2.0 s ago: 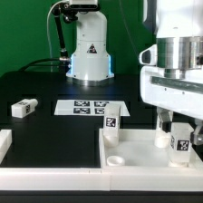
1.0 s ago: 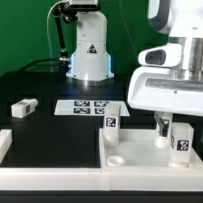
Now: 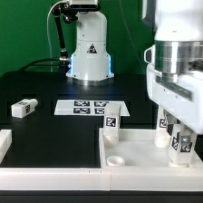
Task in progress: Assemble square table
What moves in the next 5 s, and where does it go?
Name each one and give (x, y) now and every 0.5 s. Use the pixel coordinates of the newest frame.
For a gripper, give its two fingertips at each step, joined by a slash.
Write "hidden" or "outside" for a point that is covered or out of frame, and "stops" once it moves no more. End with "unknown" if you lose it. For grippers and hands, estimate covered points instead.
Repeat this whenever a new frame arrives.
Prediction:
gripper: (175, 135)/(182, 141) (175, 133)/(179, 144) (179, 132)/(201, 144) (165, 136)/outside (168, 137)/(195, 142) (172, 137)/(185, 143) (175, 136)/(175, 141) (179, 134)/(192, 146) (173, 135)/(200, 146) (172, 139)/(200, 146) (174, 139)/(185, 145)

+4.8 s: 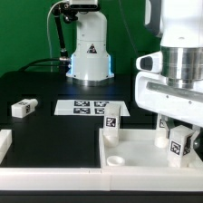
gripper: (176, 140)/(191, 145) (181, 140)/(183, 147) (185, 141)/(183, 147) (180, 140)/(201, 152) (168, 139)/outside (173, 140)/(196, 145) (180, 139)/(189, 145) (183, 140)/(183, 147) (176, 138)/(178, 151) (152, 123)/(157, 135) (150, 123)/(156, 135)

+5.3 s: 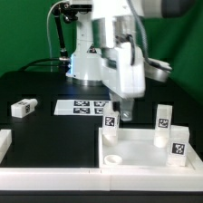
gripper: (114, 109)/(123, 116) (86, 100)/(104, 104) (56, 100)/(84, 101) (37, 103)/(65, 104) (28, 102)/(54, 102) (23, 99)/(47, 101) (5, 97)/(27, 97) (5, 100)/(26, 99) (12, 107)/(32, 108) (16, 107)/(26, 108) (17, 107)/(26, 108)

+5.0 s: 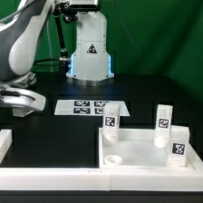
white table leg: (25, 107) (34, 87) (31, 91) (51, 93) (70, 94) (90, 96) (110, 106) (122, 114) (107, 118) (109, 130) (110, 135)
gripper: (17, 107)/(26, 108) (25, 85)/(36, 85) (23, 89)/(35, 90) (47, 85)/(61, 86) (65, 86)/(80, 87) (83, 84)/(100, 86) (96, 93)/(113, 93) (119, 102)/(136, 103) (98, 105)/(115, 106) (102, 120)/(119, 121) (109, 129)/(126, 130)

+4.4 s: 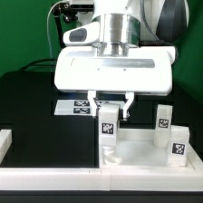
white table leg: (109, 129) (110, 134) (111, 139) (112, 142) (112, 142) (112, 142) (112, 142) (112, 142) (113, 142) stops
gripper: (102, 117)/(118, 117) (109, 128)/(126, 129) (108, 132)/(125, 133) (101, 131)/(132, 134) (98, 131)/(135, 135) (88, 124)/(127, 126) (100, 128)/(137, 129) (101, 130)/(133, 132) (109, 129)/(123, 133) (116, 129)/(121, 136) (120, 128)/(122, 137)

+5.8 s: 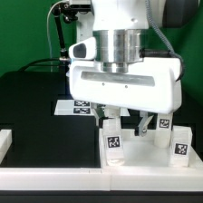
white table leg: (114, 141) (113, 141) (112, 141) (116, 141) (116, 142) (117, 142) stops
gripper: (108, 126)/(140, 133) (93, 134)/(129, 138) (104, 135)/(118, 138) (112, 134)/(121, 139) (116, 135)/(118, 141) (117, 133)/(140, 142) (109, 134)/(143, 139) (113, 134)/(135, 136) (115, 133)/(125, 138) (116, 134)/(119, 140) (112, 131)/(134, 140)

